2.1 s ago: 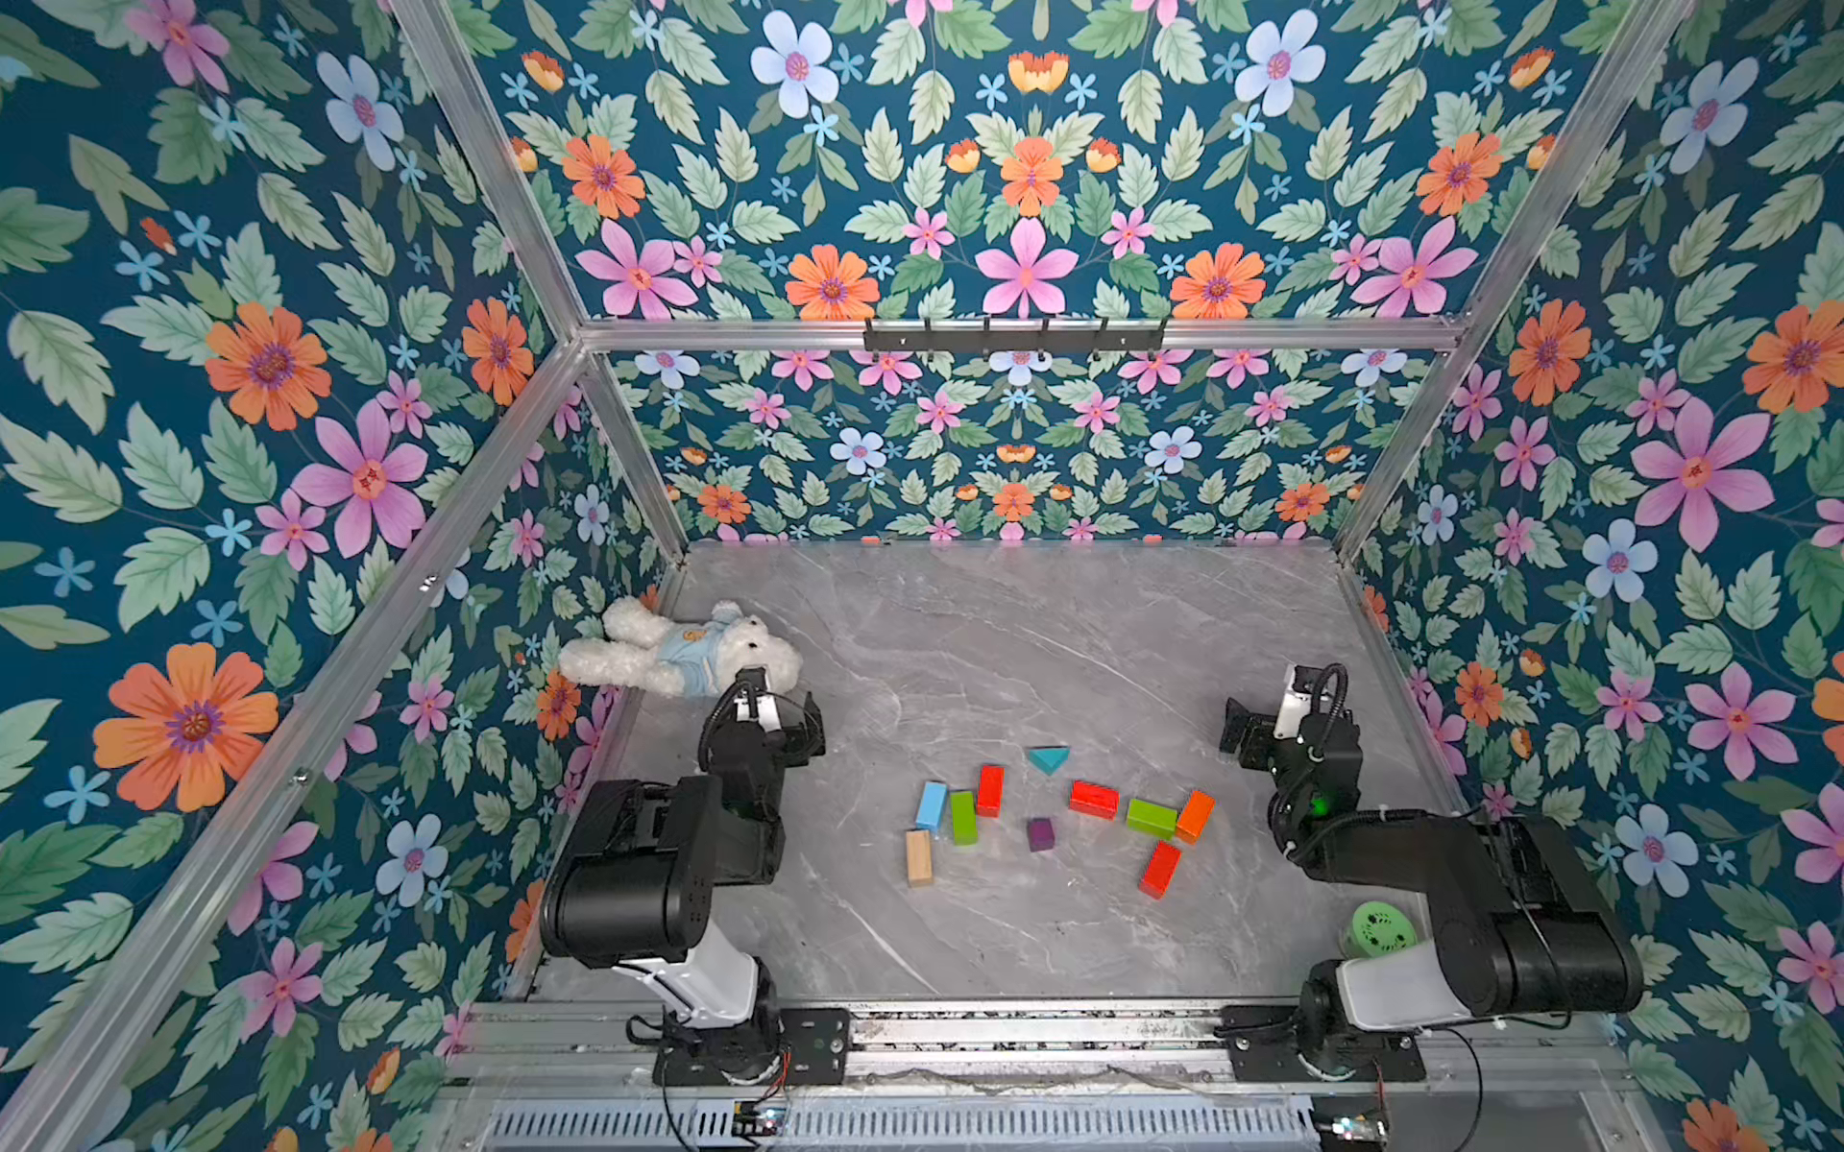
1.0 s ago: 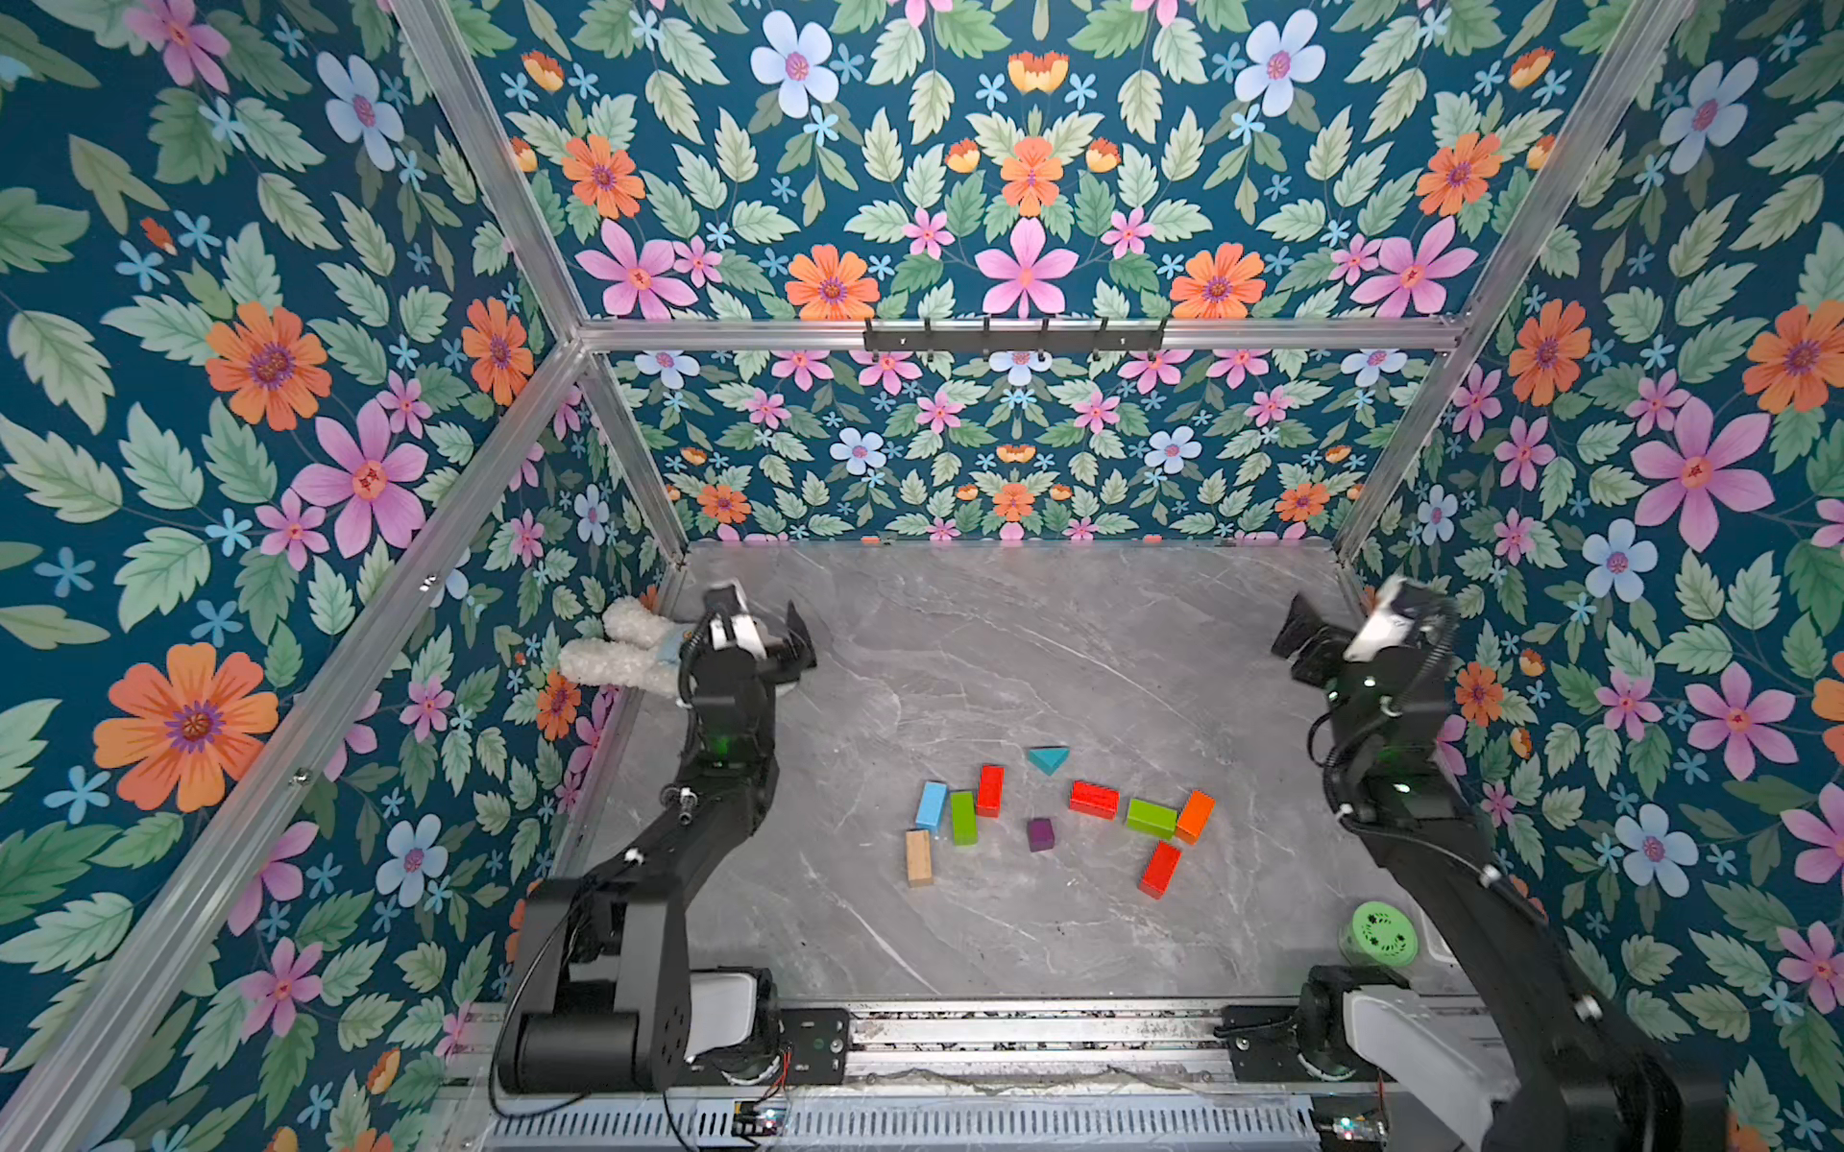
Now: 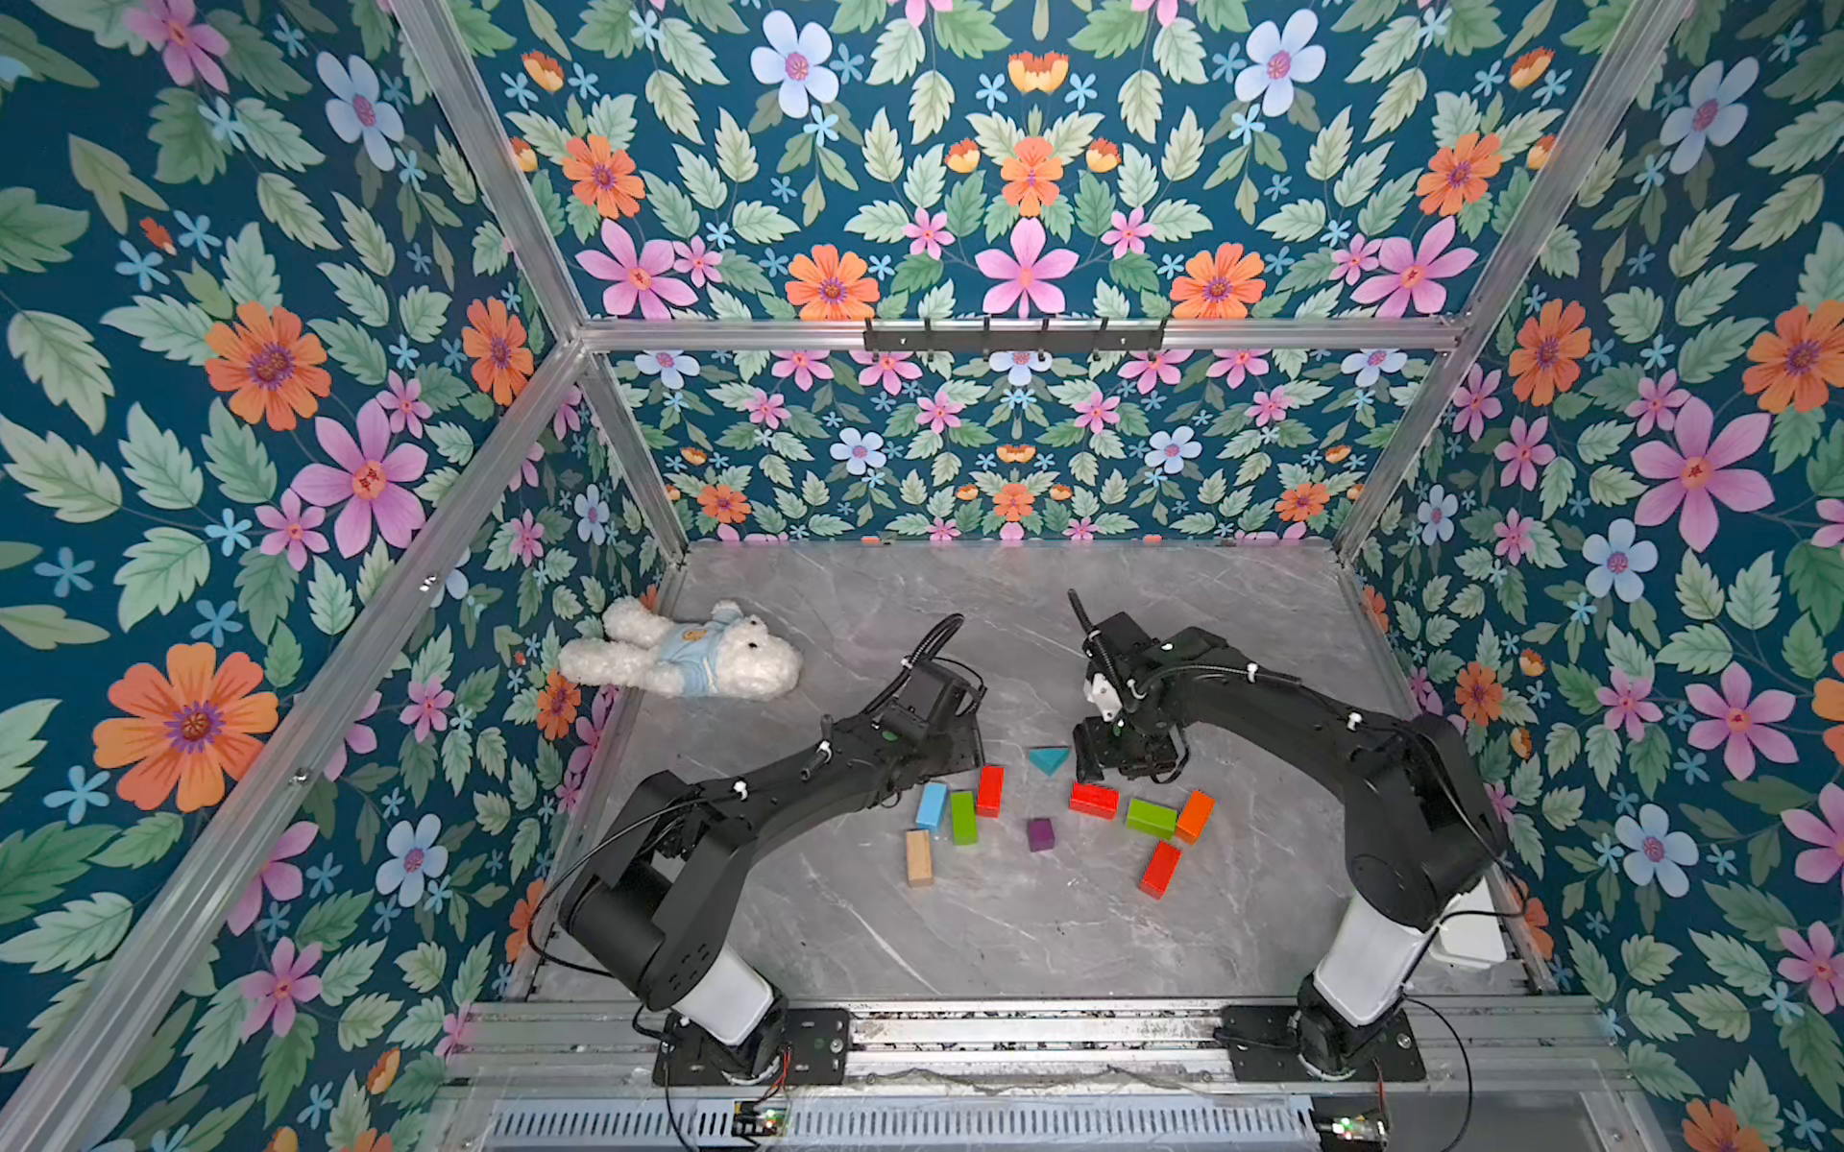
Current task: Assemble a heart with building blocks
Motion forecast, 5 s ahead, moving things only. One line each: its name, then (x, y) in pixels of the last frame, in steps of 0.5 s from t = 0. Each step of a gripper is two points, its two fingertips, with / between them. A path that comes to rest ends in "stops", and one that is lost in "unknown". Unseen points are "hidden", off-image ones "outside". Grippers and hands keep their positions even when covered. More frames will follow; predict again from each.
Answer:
red rectangular block: (1092, 798) (1092, 798) (1096, 790) (1094, 775) (1088, 762) (1084, 760) (1077, 760) (1071, 759) (1070, 756) stops
robot's right gripper: (1080, 779)/(1125, 774) (1079, 815)/(1116, 800) (1083, 793)/(1099, 787) (1093, 770)/(1112, 772) (1087, 760)/(1120, 766) (1113, 772)/(1124, 775) (1094, 768)/(1105, 770) (1088, 779)/(1106, 782) (1068, 784)/(1096, 786) (1062, 772)/(1083, 774) (1068, 765)/(1097, 769)

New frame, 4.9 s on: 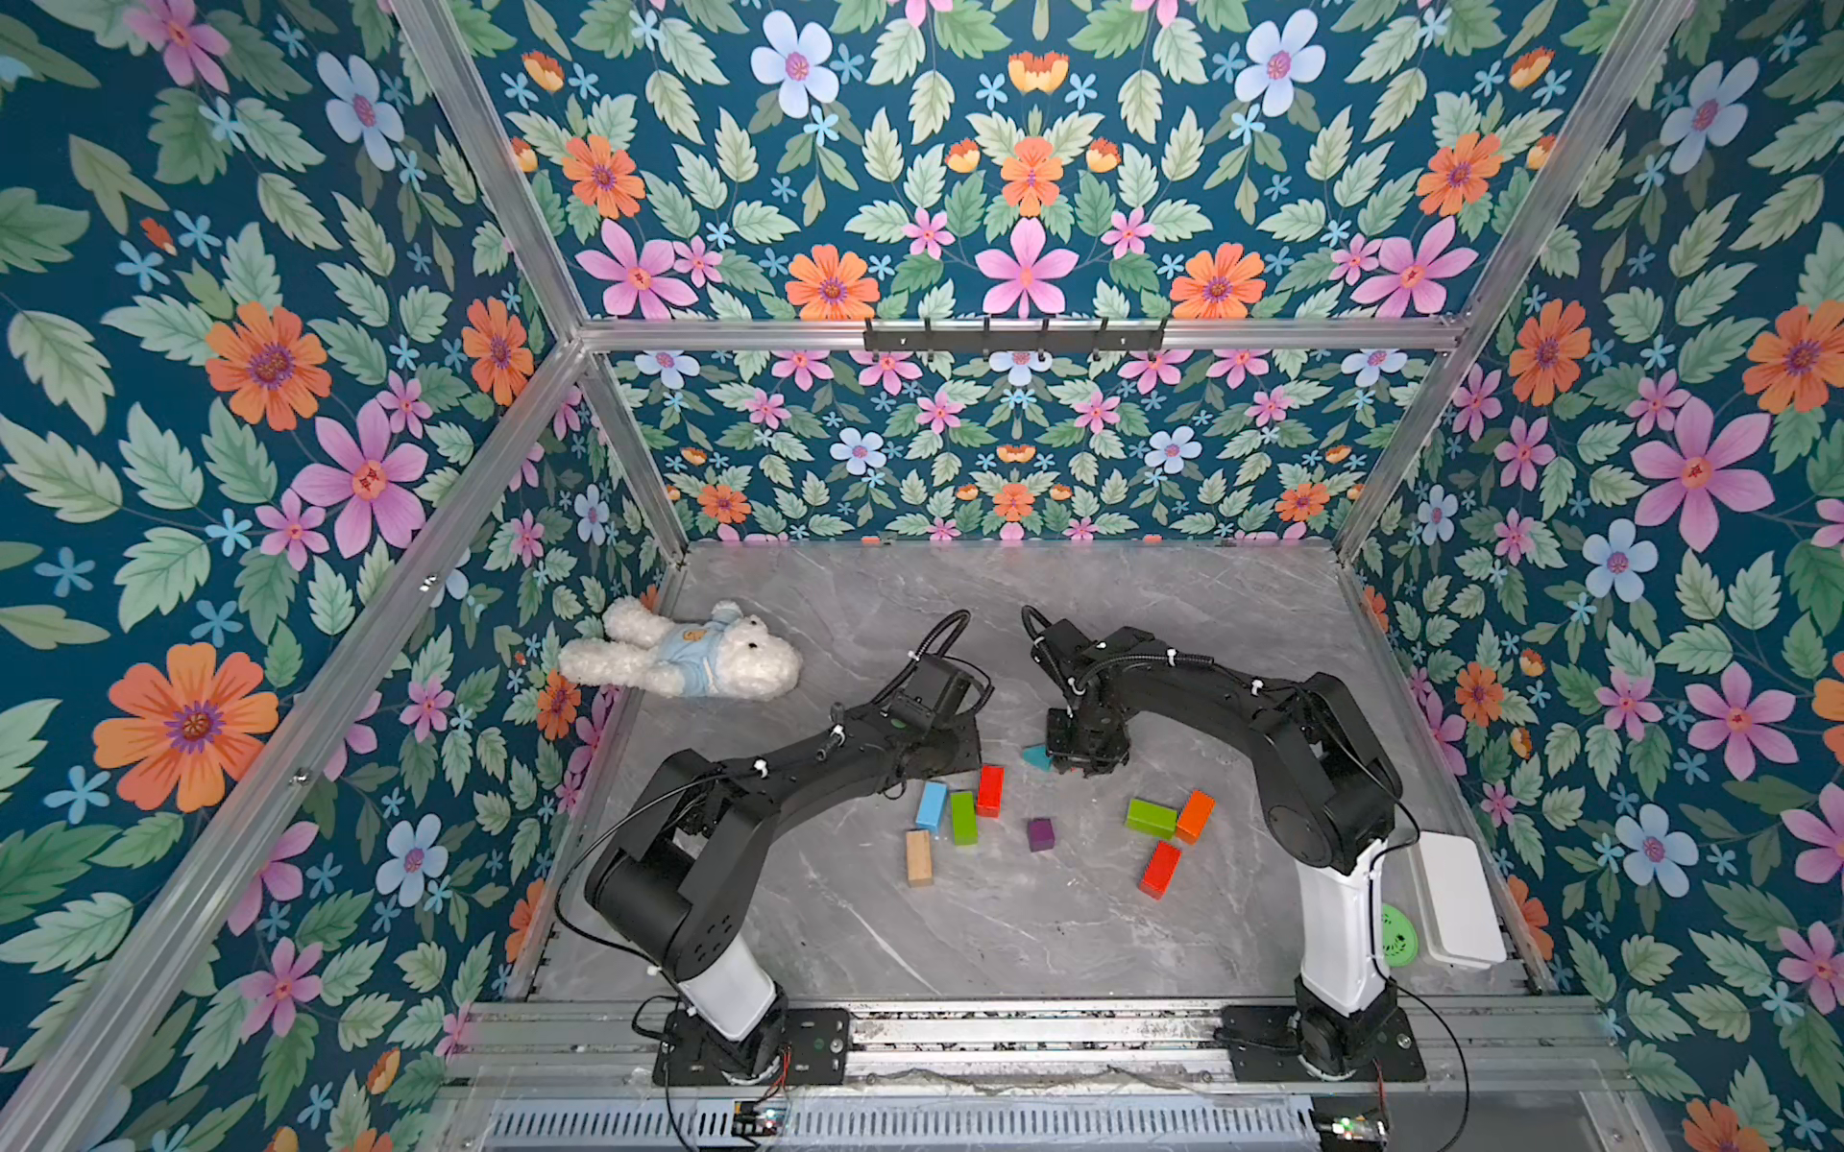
red rectangular block: (988, 789) (988, 789) (993, 785) (1001, 778) (1011, 771) (1017, 766) hidden hidden hidden hidden (1011, 752)
robot's left gripper: (948, 751)/(978, 746) (975, 777)/(1008, 774) (987, 779)/(1006, 778) (989, 762)/(1015, 754) (979, 773)/(994, 768) (983, 781)/(1001, 775) (1006, 785)/(1025, 782) (1007, 777)/(1029, 776) (1012, 772)/(1032, 771) (1007, 764)/(1030, 762) (989, 764)/(1020, 764)
robot's right gripper: (1063, 768)/(1085, 771) (1122, 762)/(1155, 770) (1131, 763)/(1158, 768) (1138, 760)/(1162, 765) (1141, 764)/(1166, 770) (1147, 772)/(1172, 777) (1151, 777)/(1176, 782) (1152, 778)/(1178, 783) (1154, 782)/(1180, 787) (1151, 783)/(1185, 790) (1158, 773)/(1211, 783)

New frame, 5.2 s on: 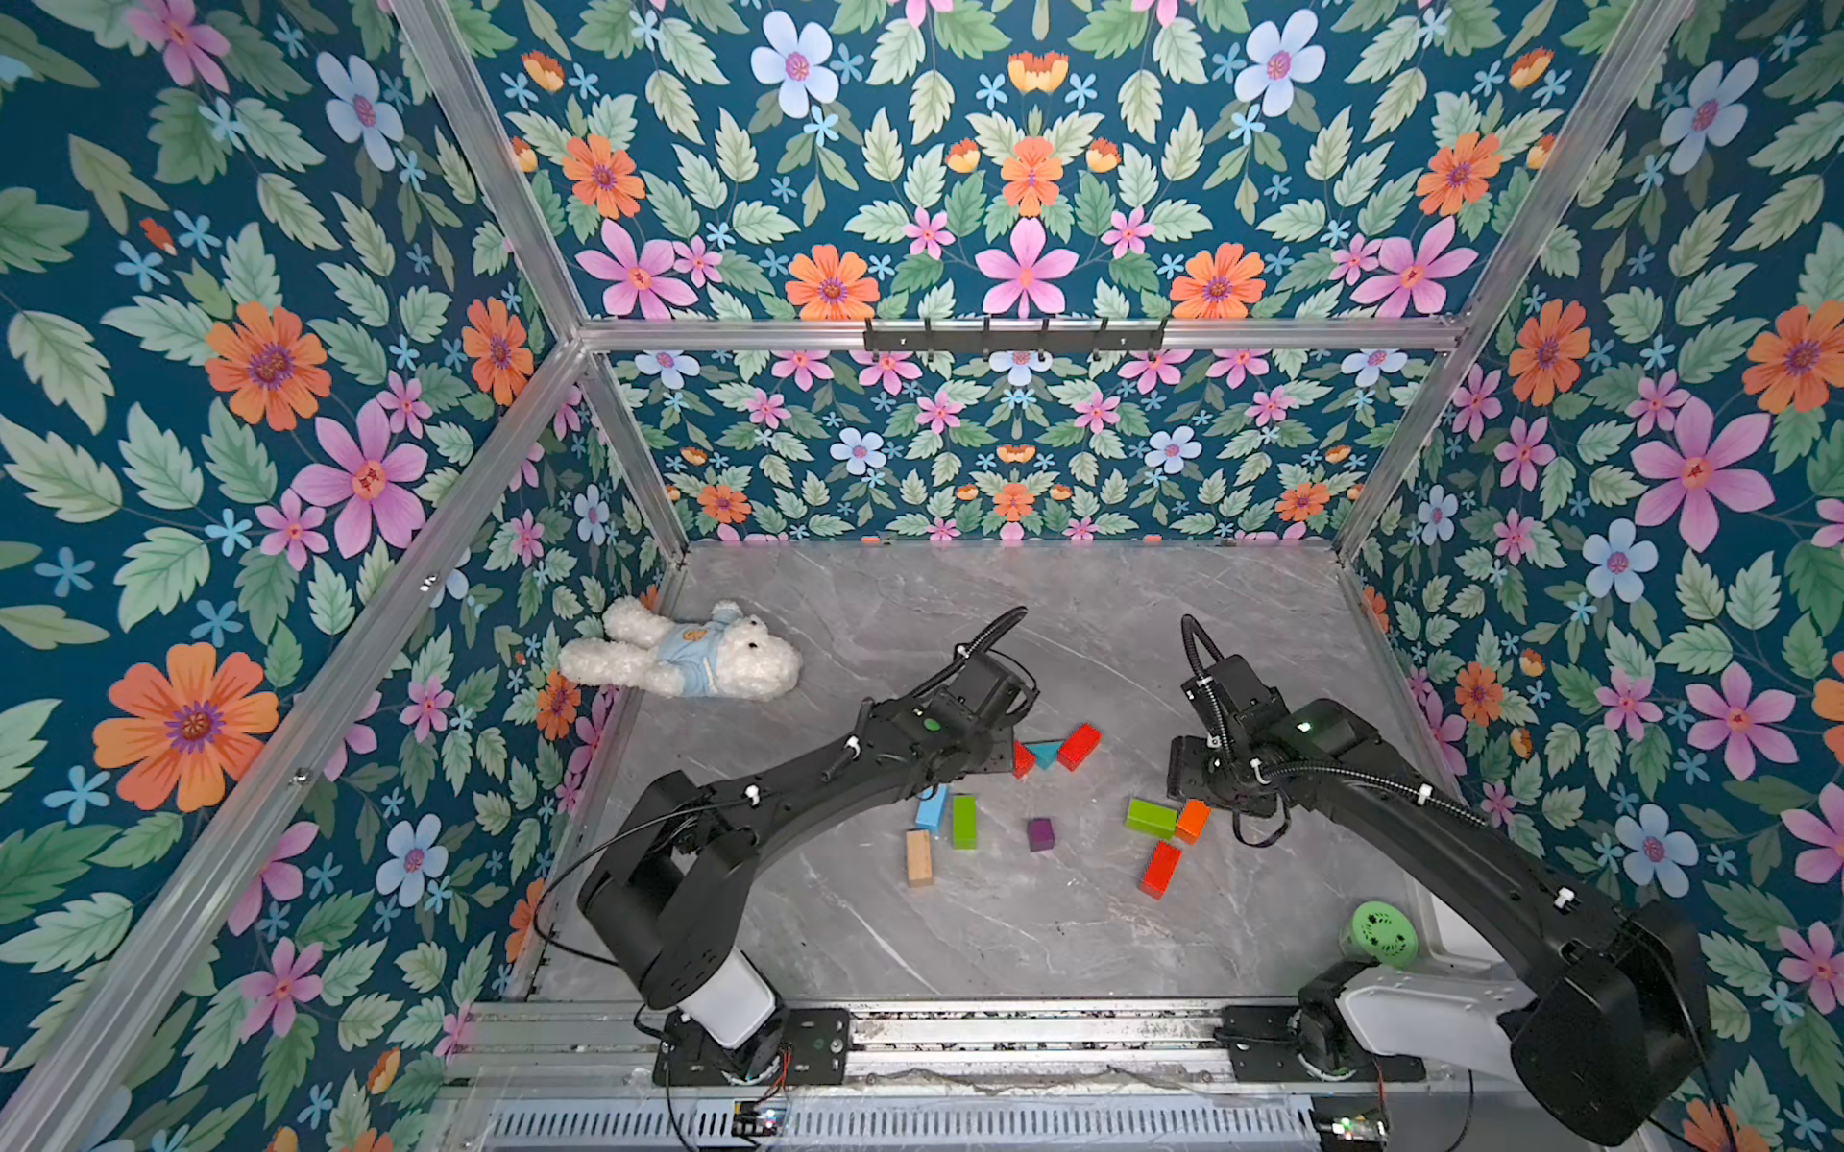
green rectangular block: (1150, 815) (1150, 815) (1149, 818) (1148, 845) (1156, 856) (1164, 868) (1169, 889) (1156, 849) (1147, 812) hidden (1158, 798)
red rectangular block: (1158, 867) (1158, 867) (1158, 869) (1158, 885) (1158, 896) (1155, 904) (1143, 926) (1115, 939) stops
robot's left gripper: (970, 743)/(1006, 742) (922, 778)/(958, 775) stops
robot's right gripper: (1169, 781)/(1220, 792) (1153, 784)/(1201, 796) (1113, 798)/(1155, 801) (1117, 836)/(1153, 834) (1128, 839)/(1161, 837) (1124, 855)/(1168, 849) (1142, 873)/(1166, 868) (1151, 822)/(1172, 822) (1124, 812)/(1159, 809) (1150, 827)/(1182, 829) (1149, 812)/(1181, 815)

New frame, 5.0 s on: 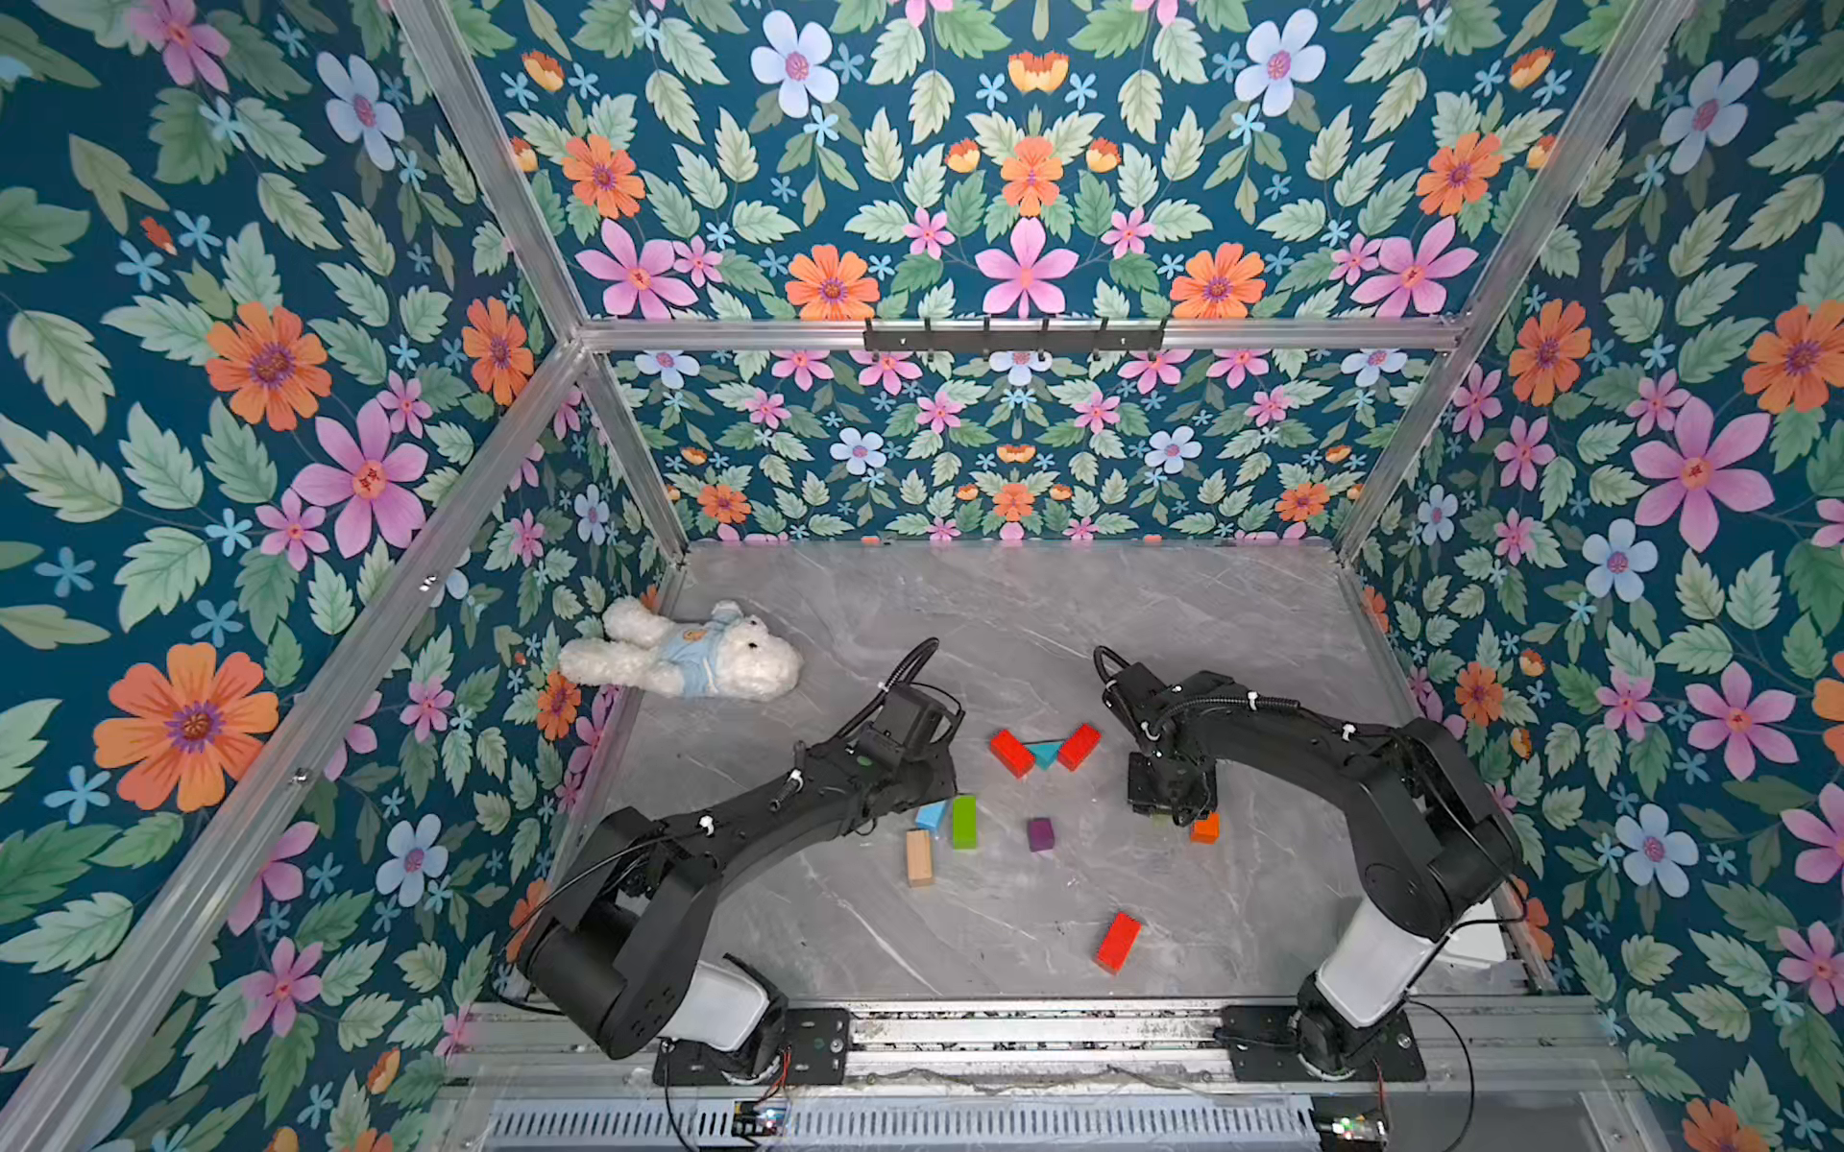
green rectangular block: (1158, 798) (1161, 792) (1155, 794) (1151, 795) hidden hidden (1146, 773) (1139, 778) (1124, 783) hidden hidden
robot's right gripper: (1149, 812)/(1181, 815) (1148, 766)/(1193, 774) (1109, 761)/(1137, 765) (1153, 811)/(1194, 816) (1138, 800)/(1169, 804) (1129, 791)/(1161, 793) (1125, 767)/(1173, 766) (1117, 772)/(1147, 766) (1107, 771)/(1125, 767) (1122, 801)/(1167, 802) (1100, 800)/(1134, 810)

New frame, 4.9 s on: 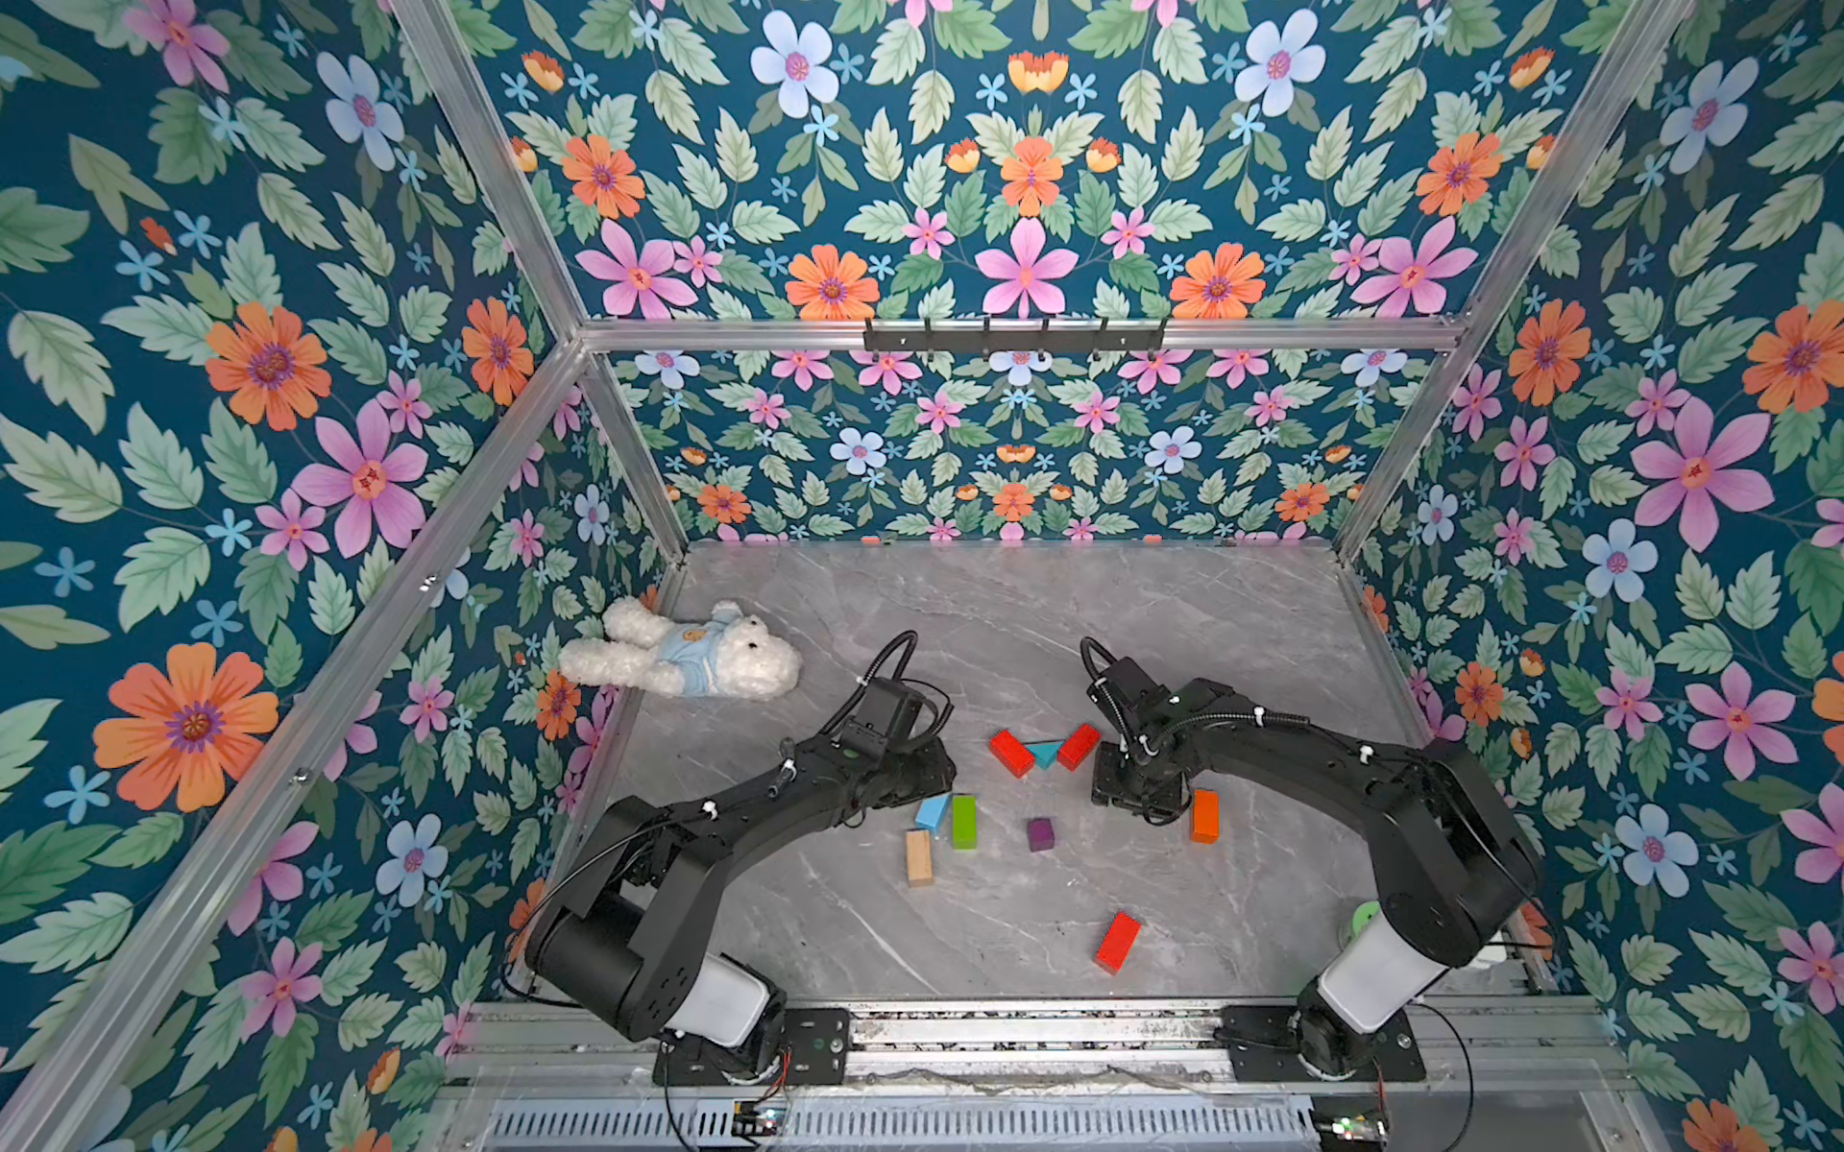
robot's right gripper: (1097, 799)/(1132, 809) (1115, 781)/(1146, 791) (1145, 754)/(1175, 762) (1125, 757)/(1152, 763) (1125, 789)/(1165, 792) (1107, 789)/(1138, 792) (1106, 779)/(1135, 782) (1104, 783)/(1133, 787) (1100, 782)/(1129, 785) (1100, 787)/(1133, 791) (1120, 786)/(1155, 790)

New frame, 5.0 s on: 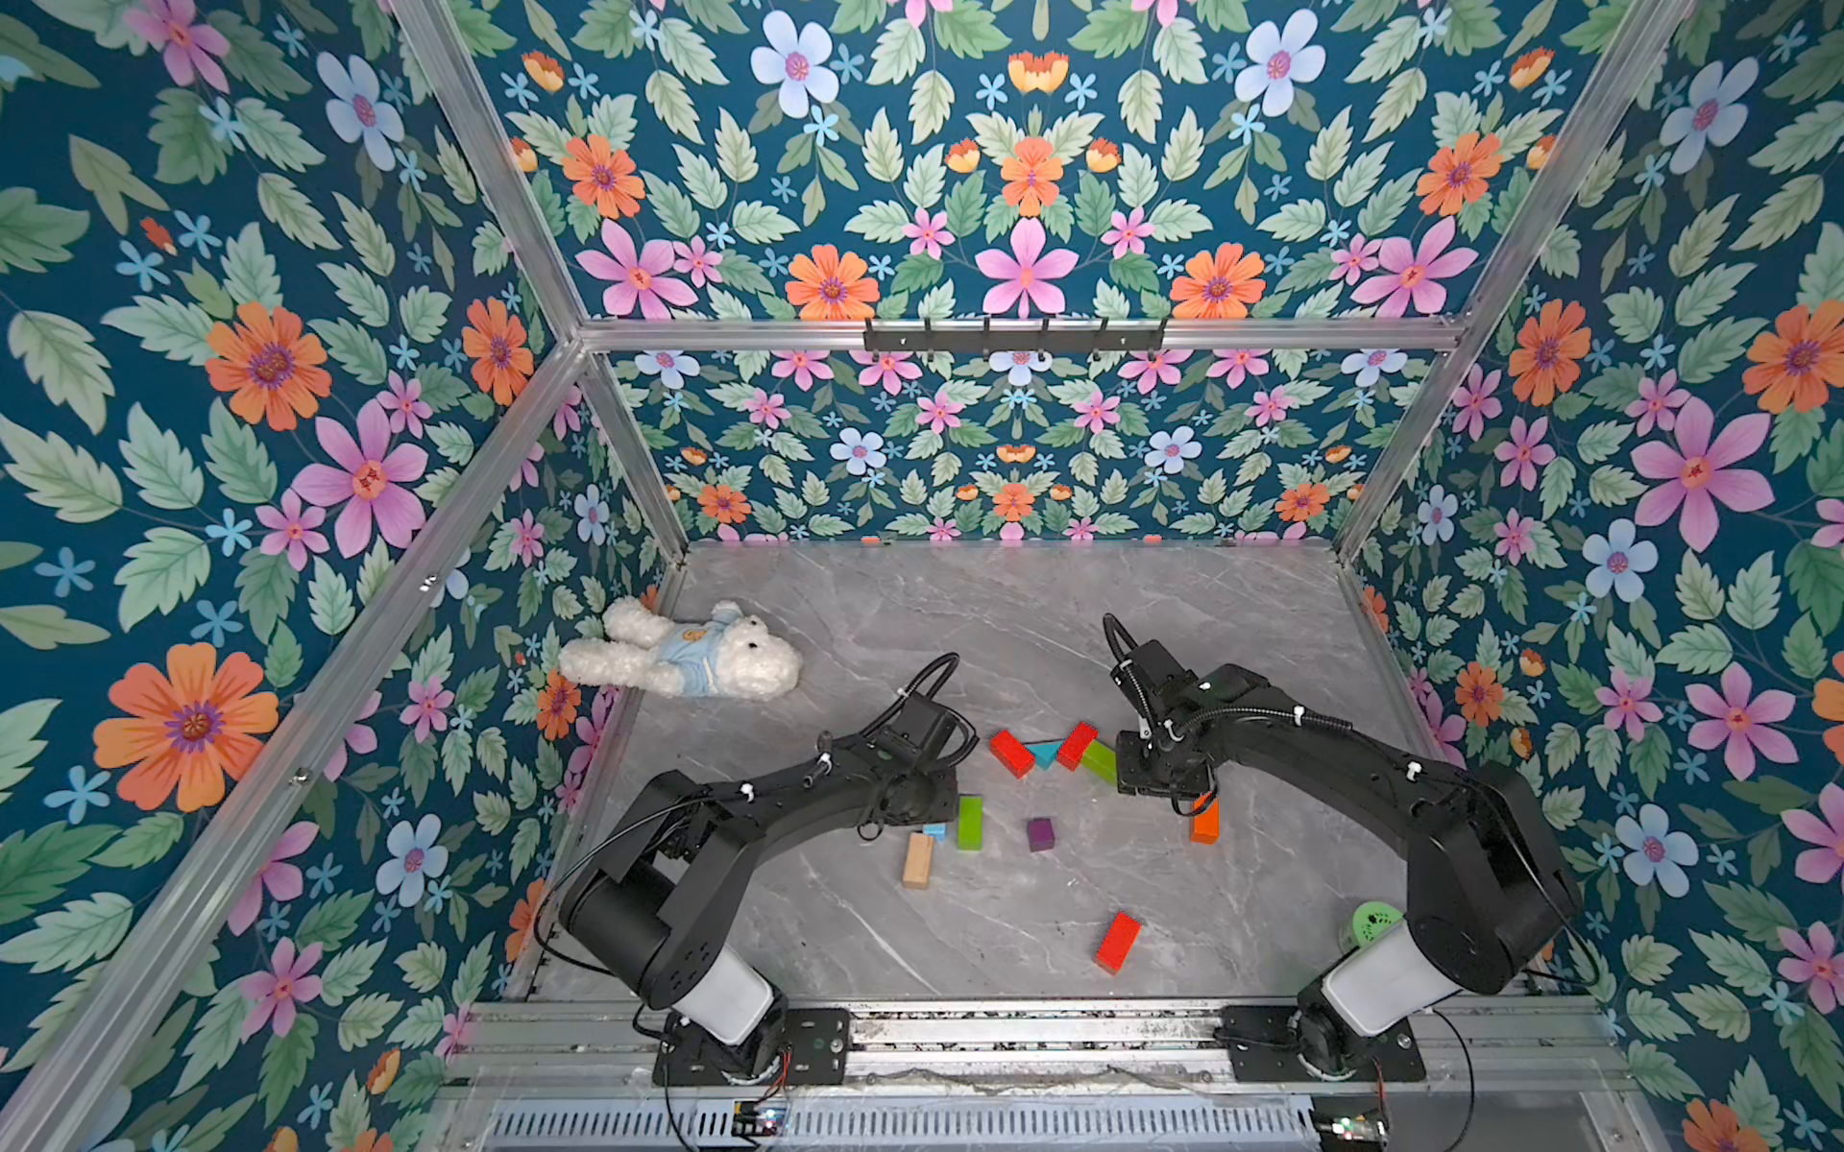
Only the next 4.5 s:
light blue rectangular block: (933, 815) (937, 809) (951, 797) (961, 795) (968, 792) hidden hidden hidden hidden (985, 766)
robot's left gripper: (923, 804)/(949, 802) (939, 783)/(957, 784) (951, 761)/(969, 765) (962, 784)/(979, 789) (966, 772)/(987, 783) (970, 779)/(985, 788) (978, 774)/(999, 788) (982, 772)/(998, 783) (967, 767)/(991, 783) (938, 752)/(972, 758)
robot's right gripper: (1120, 786)/(1155, 790) (1130, 787)/(1165, 791) (1143, 786)/(1176, 792) (1150, 786)/(1183, 793) (1157, 790)/(1188, 798) (1163, 797)/(1195, 805) (1167, 797)/(1199, 805) (1167, 796)/(1198, 804) (1168, 797)/(1198, 805) (1107, 808)/(1156, 808)

